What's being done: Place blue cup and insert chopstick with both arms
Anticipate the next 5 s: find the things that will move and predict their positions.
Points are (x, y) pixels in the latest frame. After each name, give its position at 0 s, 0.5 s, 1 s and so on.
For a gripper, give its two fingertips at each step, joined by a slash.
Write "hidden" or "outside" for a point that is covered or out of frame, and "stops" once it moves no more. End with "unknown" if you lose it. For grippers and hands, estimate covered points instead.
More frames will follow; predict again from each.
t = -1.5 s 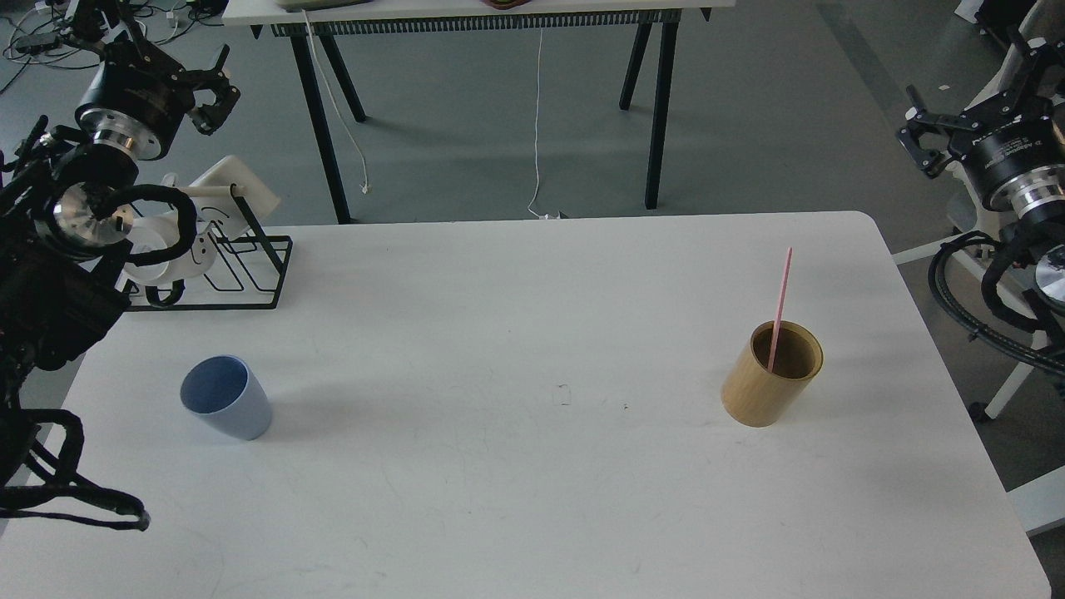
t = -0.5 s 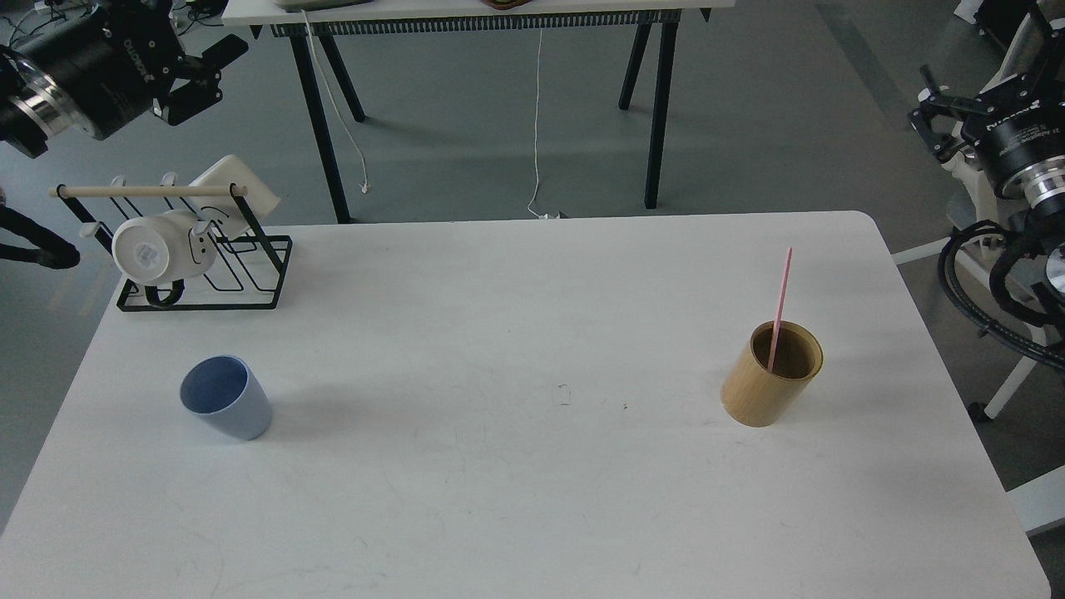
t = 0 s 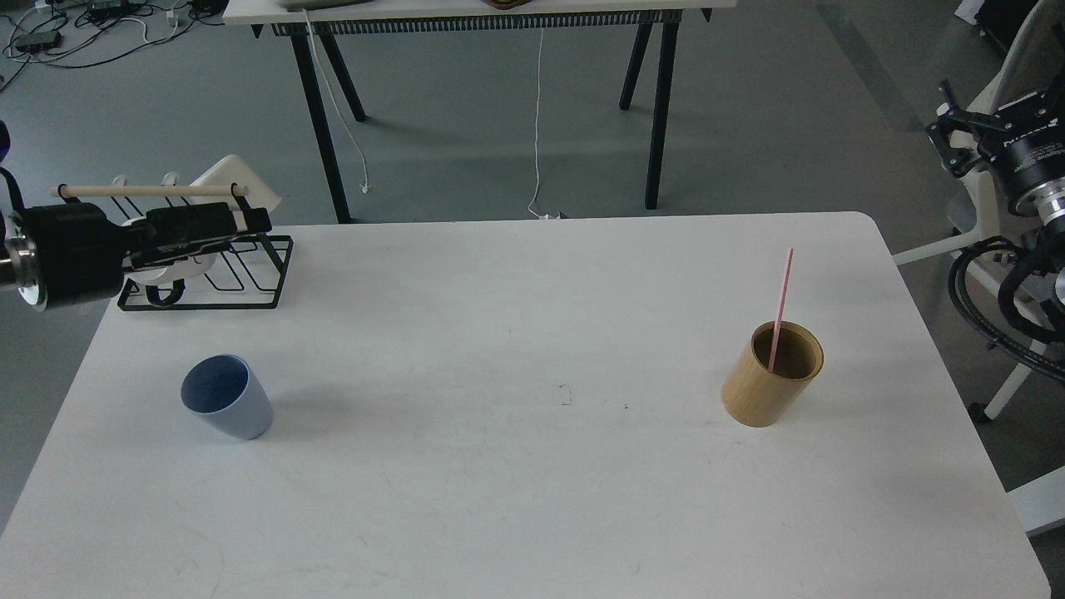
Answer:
blue cup: (226, 398) (226, 398) (226, 398) (240, 390) (321, 317) (488, 353) (567, 381) (564, 390) stops
robot's left gripper: (267, 203)/(229, 225) (194, 339)/(149, 329) (199, 361)/(163, 351) (196, 377)/(191, 376) (265, 296)/(261, 295) (455, 311)/(452, 308) (557, 342)/(554, 338) (551, 359)/(545, 348) (566, 339)/(533, 295) (540, 68)/(499, 93) outside/(320, 14)
robot's right gripper: (1048, 32)/(953, 78) (1055, 33)/(958, 77) (1049, 20)/(951, 66) (1056, 23)/(958, 69) outside/(985, 41) outside outside outside outside outside/(973, 23) (988, 12)/(958, 94)

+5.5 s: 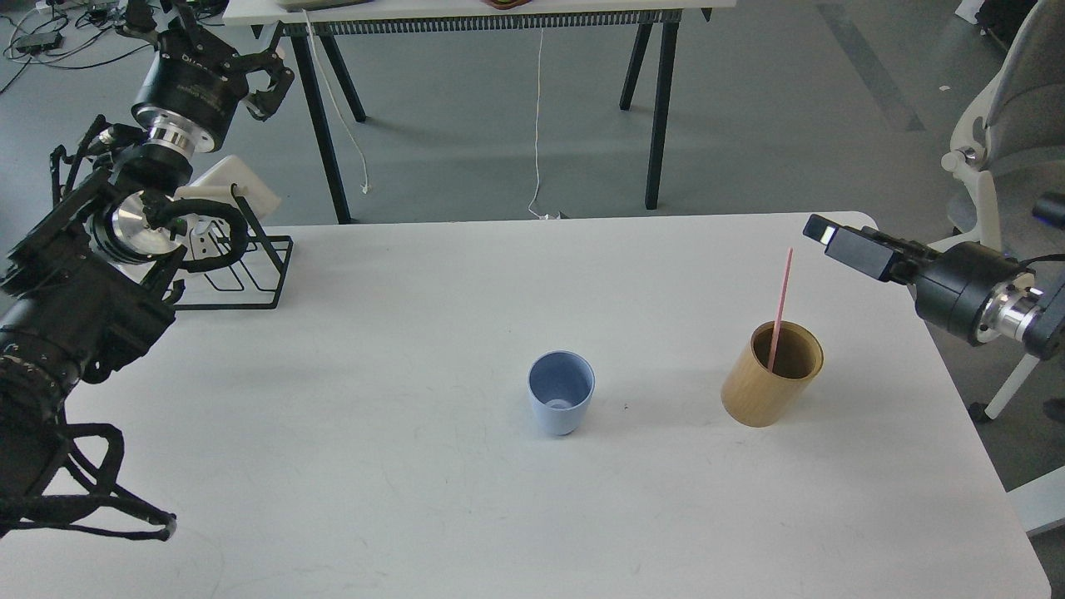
pink chopstick: (779, 323) (779, 323) (779, 322) (782, 318) (740, 249) (690, 189) (615, 255) (565, 308) (564, 318) (557, 339) (556, 343)
robot's left gripper: outside/(283, 28) outside/(279, 32) outside/(272, 31) outside/(272, 31) outside/(268, 30) outside/(262, 29) outside/(265, 16) outside/(266, 12) outside/(252, 9) stops
robot's right gripper: (827, 203)/(870, 221) (757, 302)/(789, 294) (765, 300)/(774, 298) (776, 293)/(776, 293) (867, 159)/(868, 158) (688, 151)/(689, 151) (602, 237)/(602, 237) (561, 273)/(562, 272) (555, 287)/(558, 286) (552, 302)/(564, 298) (575, 147)/(624, 150)

